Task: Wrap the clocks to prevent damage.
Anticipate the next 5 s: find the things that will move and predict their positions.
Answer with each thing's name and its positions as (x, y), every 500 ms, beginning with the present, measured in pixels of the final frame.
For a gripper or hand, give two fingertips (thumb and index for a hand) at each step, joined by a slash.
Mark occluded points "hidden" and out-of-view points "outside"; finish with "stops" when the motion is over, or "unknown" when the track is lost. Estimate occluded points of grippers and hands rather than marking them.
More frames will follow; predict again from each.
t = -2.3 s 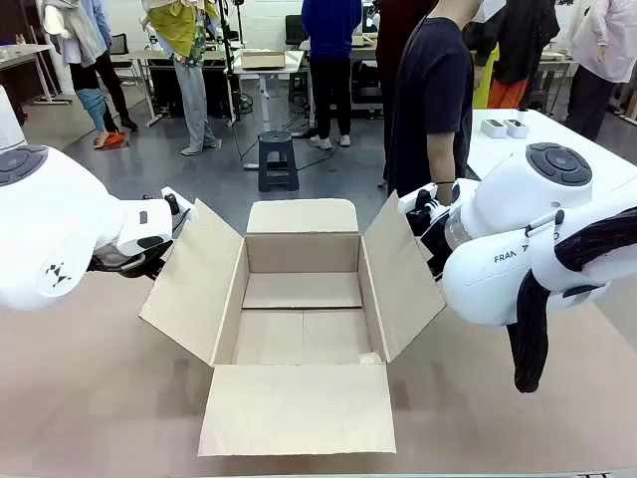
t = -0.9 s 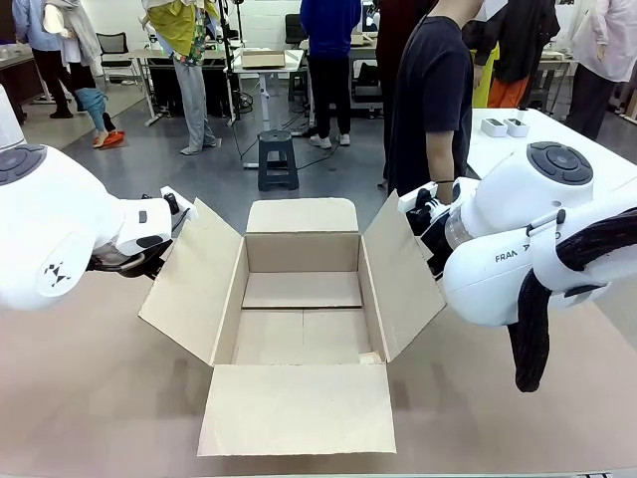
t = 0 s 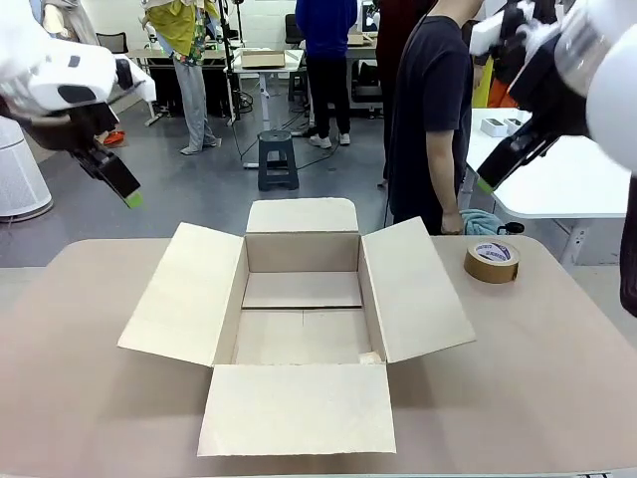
small white clock: (494, 127) (494, 127) (494, 127) (494, 127) (494, 127) hidden hidden hidden (524, 153) stops
small white clock: (516, 127) (516, 127) hidden hidden hidden hidden hidden hidden (543, 153) stops
bubble wrap sheet: (518, 155) (518, 155) (518, 155) (518, 155) (518, 155) (518, 155) (518, 155) (522, 156) (530, 157) (529, 150) (524, 152)
hand on the left: (462, 232)/(454, 243) (448, 208)/(439, 215) (506, 140)/(513, 143) (511, 120)/(520, 123) (532, 121)/(542, 125) (548, 133)/(561, 136) (557, 146)/(572, 149) (586, 164)/(600, 168) (626, 172)/(635, 177) (593, 152)/(604, 155) (561, 160)/(573, 166)
hand on the right: outside outside outside (485, 122)/(494, 122) (485, 126)/(495, 128) (505, 131)/(517, 133) (522, 137)/(535, 140) (527, 140)/(538, 145) outside (511, 122)/(521, 116) (502, 129)/(513, 128)
robot's left gripper: (134, 203)/(101, 175) (133, 204)/(100, 176) (133, 192)/(112, 166) (130, 184)/(126, 159) (96, 169)/(107, 140) (90, 179)/(106, 153) (92, 181)/(106, 158) (97, 181)/(108, 163) (107, 182)/(114, 172) (110, 176)/(110, 175) (107, 174)/(107, 174)
robot's right gripper: (532, 152)/(484, 186) (532, 153)/(484, 186) (533, 133)/(488, 161) (528, 115)/(499, 131) (529, 158)/(519, 177) (547, 154)/(535, 174) (550, 153)/(537, 173) (540, 165)/(538, 168) (565, 178)/(564, 179) (559, 196)/(559, 196) (564, 196)/(564, 197)

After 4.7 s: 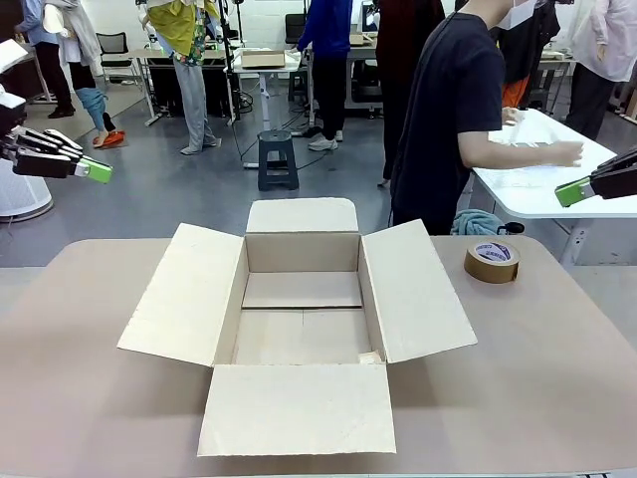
bubble wrap sheet: (527, 144) (522, 157) (516, 157) (513, 152) (512, 147) hidden hidden hidden hidden hidden (522, 141)
hand on the left: (571, 145)/(583, 146) (553, 170)/(566, 179) (516, 177)/(525, 185) (516, 163)/(528, 168) (532, 149)/(545, 151) outside outside outside outside outside outside
hand on the right: (511, 122)/(521, 116) (497, 134)/(508, 136) (470, 133)/(476, 130) outside (496, 124)/(508, 119) (488, 124)/(499, 122) outside outside outside outside (525, 134)/(538, 129)
robot's left gripper: (109, 175)/(109, 175) (108, 175)/(108, 175) (159, 188)/(159, 188) (174, 226)/(174, 226) (175, 219)/(175, 218) (185, 247)/(185, 247) (191, 260)/(191, 260) (191, 265)/(191, 265) (191, 266)/(191, 265) (187, 271)/(186, 271) (179, 281)/(179, 281)
robot's right gripper: (559, 198)/(559, 199) (564, 196)/(564, 197) (500, 211)/(499, 211) (466, 240)/(466, 240) (470, 231)/(469, 231) (430, 276)/(429, 276) (425, 306)/(424, 306) (423, 312)/(422, 312) (420, 303)/(419, 303) (416, 285)/(415, 285) (416, 300)/(415, 300)

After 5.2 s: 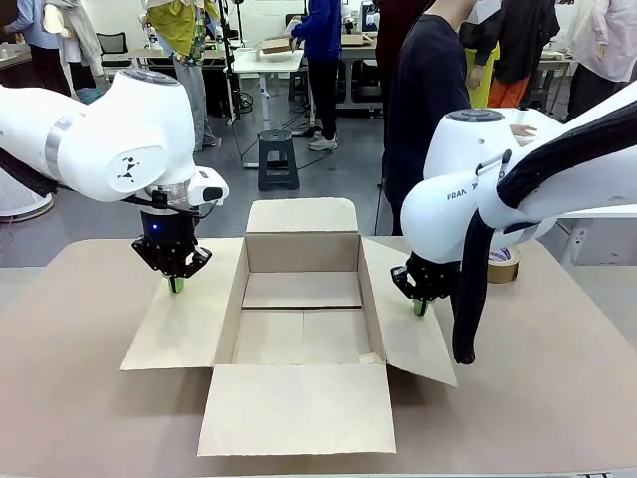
small white clock: hidden hidden hidden hidden hidden hidden hidden hidden (385, 151) (331, 193) (304, 284)
small white clock: hidden hidden hidden hidden hidden hidden hidden hidden hidden (332, 173) (307, 255)
bubble wrap sheet: (522, 141) (522, 145) (522, 146) (522, 147) (522, 147) (521, 149) (520, 151) hidden (386, 142) (331, 178) (304, 265)
hand on the left: outside (542, 147)/(552, 153) outside outside outside outside outside (439, 146)/(451, 155) (358, 146)/(369, 157) (300, 170)/(302, 185) (288, 229)/(280, 248)
hand on the right: (525, 134)/(538, 129) (518, 136)/(530, 135) outside outside outside outside outside (438, 137)/(451, 143) (404, 144)/(405, 156) (365, 170)/(368, 189) (325, 226)/(347, 248)
robot's left gripper: (176, 288)/(176, 287) (186, 299)/(186, 299) (191, 311)/(191, 311) stops
robot's right gripper: (418, 309)/(418, 309) (422, 321)/(422, 321) stops

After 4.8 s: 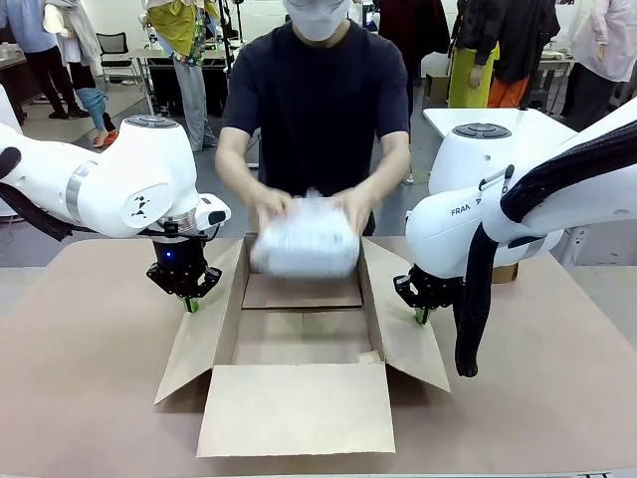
small white clock: (306, 255) (303, 328) (303, 328) (303, 328) (303, 328) (303, 328) (303, 328) (303, 328) (303, 328) hidden hidden
small white clock: (309, 227) (304, 296) stops
bubble wrap sheet: (306, 238) (303, 307) (304, 301) (305, 300) (308, 298) (313, 297) (313, 297) (313, 300) stops
hand on the left: (288, 205)/(279, 223) (288, 265)/(282, 286) (258, 203)/(250, 215) (243, 235)/(240, 248) (244, 234)/(241, 248) (253, 229)/(251, 243) (263, 215)/(260, 230) (274, 212)/(269, 224) (284, 213)/(277, 221) (259, 239)/(260, 267) (225, 271)/(236, 325)
hand on the right: (333, 202)/(353, 225) (314, 263)/(337, 283) (392, 195)/(409, 199) (366, 236)/(370, 249) (361, 234)/(365, 248) (363, 229)/(367, 243) (351, 203)/(358, 221) (334, 214)/(344, 231) (315, 234)/(329, 249) (311, 242)/(330, 255) (311, 247)/(335, 257)
robot's left gripper: (192, 309)/(192, 309) (192, 309)/(192, 309) (192, 309)/(192, 309) (192, 309)/(192, 309) (173, 266)/(173, 266) (137, 258)/(137, 258) (113, 269)/(113, 269) (65, 249)/(65, 249) (60, 249)/(60, 249) stops
robot's right gripper: (420, 319)/(420, 319) (420, 319)/(420, 319) (420, 319)/(420, 319) (420, 319)/(420, 319) (471, 281)/(471, 281) (525, 262)/(524, 262) (525, 252)/(525, 252) (544, 267)/(544, 267) stops

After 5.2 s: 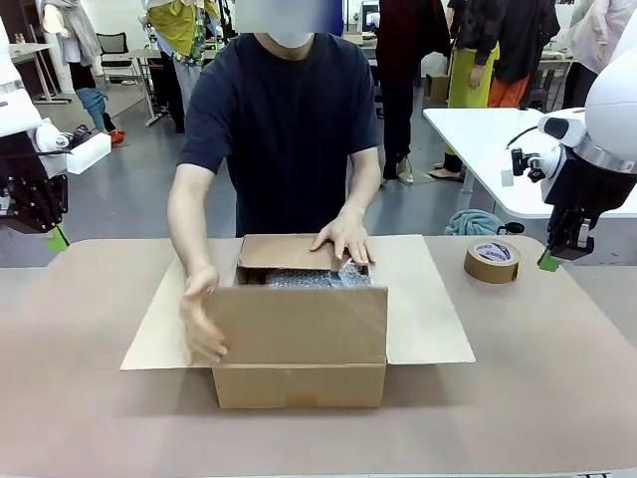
hand on the left: (211, 284)/(226, 349) (250, 280)/(242, 309) (237, 219)/(237, 236) (247, 230)/(244, 243) (249, 238)/(246, 251) (249, 239)/(246, 252) (256, 238)/(253, 251) (260, 237)/(257, 250) stops
hand on the right: (311, 249)/(337, 258) (306, 283)/(337, 309) (304, 281)/(335, 317) (306, 278)/(338, 317) (307, 277)/(340, 314) (307, 275)/(340, 311) stops
robot's left gripper: (60, 249)/(60, 249) (60, 249)/(60, 249) (60, 249)/(60, 249) (71, 248)/(71, 248) (111, 294)/(111, 294) (119, 301)/(119, 301) (118, 300)/(118, 300) (142, 313)/(142, 313) (166, 310)/(166, 310) (185, 304)/(185, 304) (193, 280)/(193, 280)

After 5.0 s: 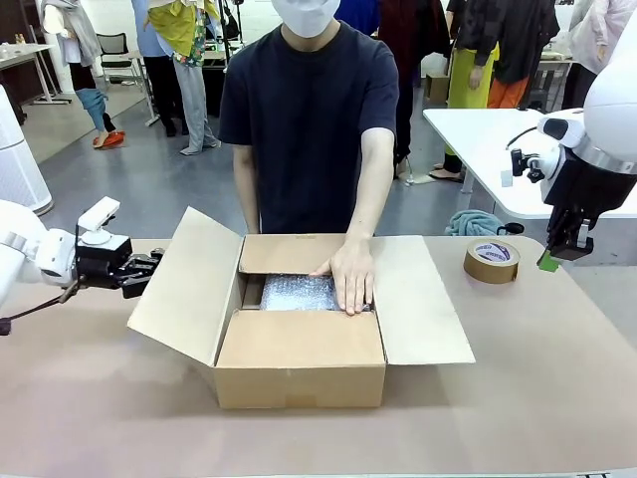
cardboard box: (301, 311) (319, 310) (333, 316) stops
hand on the left: (261, 237)/(258, 250) (260, 237)/(257, 250) (259, 238)/(256, 251) (257, 238)/(254, 251) (251, 240)/(248, 253) (243, 243)/(240, 257) (245, 245)/(242, 259) (253, 244)/(250, 258) (258, 244)/(255, 258) stops
hand on the right: (310, 274)/(342, 309) (310, 275)/(342, 310) (311, 277)/(341, 310) (310, 278)/(340, 311) (329, 237)/(339, 259) (349, 237)/(354, 253) (361, 238)/(364, 252) (366, 239)/(369, 253) (371, 240)/(374, 254) stops
robot's left gripper: (193, 280)/(193, 280) (221, 283)/(221, 283) (242, 285)/(242, 285) (248, 291)/(248, 291) stops
robot's right gripper: (546, 267)/(546, 267) (546, 267)/(546, 267) (546, 267)/(546, 267) (546, 267)/(546, 267) (546, 267)/(546, 267) (546, 267)/(546, 267) (546, 267)/(546, 267) (533, 263)/(533, 263) (501, 263)/(501, 264) (486, 284)/(486, 284) (488, 280)/(488, 280)

